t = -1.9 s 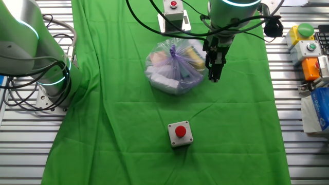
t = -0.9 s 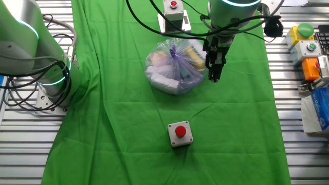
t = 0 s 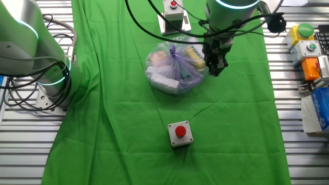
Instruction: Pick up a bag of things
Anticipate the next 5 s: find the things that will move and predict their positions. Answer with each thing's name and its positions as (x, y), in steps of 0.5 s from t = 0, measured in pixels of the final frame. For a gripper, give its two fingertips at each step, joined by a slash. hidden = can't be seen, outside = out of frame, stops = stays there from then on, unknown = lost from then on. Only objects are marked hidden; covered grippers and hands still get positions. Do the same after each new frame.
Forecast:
gripper: (207, 57)/(212, 75) (209, 66)/(210, 68) (209, 66)/(209, 66) (209, 66)/(209, 66) (195, 58)/(195, 58) (182, 53)/(183, 53) (178, 46)/(181, 51) (176, 43)/(181, 52) stops

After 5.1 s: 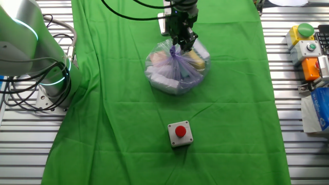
gripper: (176, 44)/(182, 51) (169, 42)/(175, 50) (167, 43)/(172, 50) (167, 46)/(173, 53) (168, 47)/(174, 54) (170, 48)/(176, 55) (171, 49)/(176, 55) (173, 51)/(175, 54) (175, 52)/(175, 53) (177, 51)/(178, 52) (177, 46)/(178, 47)

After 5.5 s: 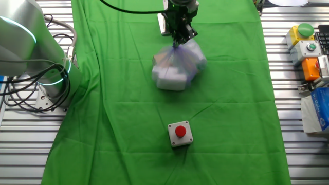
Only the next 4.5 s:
purple plastic bag of items: (178, 65) (179, 65) (180, 62) (183, 61) (182, 59) (183, 58) (183, 58) (182, 58) (177, 56) (173, 53)
gripper: (176, 42)/(177, 43) (175, 38)/(176, 39) (176, 33)/(177, 34) (179, 29)/(180, 30) (178, 29)/(179, 30) (179, 28)/(180, 30) (178, 29)/(179, 30) (178, 29)/(179, 30) (173, 25)/(174, 26) (165, 19)/(166, 20)

